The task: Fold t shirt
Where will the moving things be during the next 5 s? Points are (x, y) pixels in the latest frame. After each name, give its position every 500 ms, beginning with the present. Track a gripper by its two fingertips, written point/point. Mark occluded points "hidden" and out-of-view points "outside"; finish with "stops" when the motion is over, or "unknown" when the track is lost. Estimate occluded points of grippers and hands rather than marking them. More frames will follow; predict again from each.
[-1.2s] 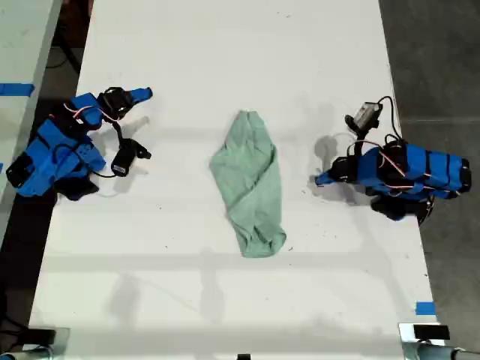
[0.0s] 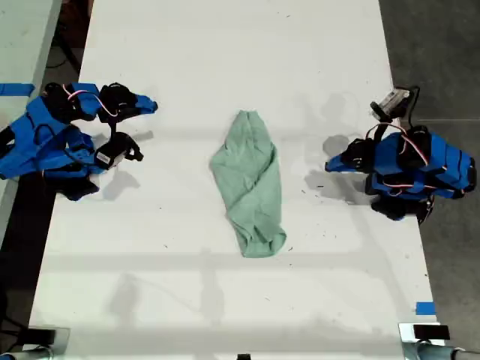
green t-shirt: (249, 184) (249, 184) (249, 184) (249, 184) (249, 186) (247, 181) (243, 170) (241, 164) stops
robot's left gripper: (157, 105)/(157, 105) (214, 159)/(216, 159) (224, 234)/(237, 235) (247, 235)/(258, 236) (249, 234)/(250, 234) (248, 227)/(248, 227) (229, 141)/(231, 141) (173, 64)/(175, 63) (157, 105)/(157, 105) (165, 143)/(166, 143) (167, 152)/(168, 152)
robot's right gripper: (329, 169)/(328, 169) (312, 187)/(309, 187) (292, 222)/(274, 224) (284, 229)/(266, 232) (279, 235)/(272, 237) (266, 234)/(264, 234) (272, 146)/(262, 146) (323, 101)/(317, 99) (328, 162)/(328, 162) (325, 198)/(321, 199) (322, 187)/(319, 189)

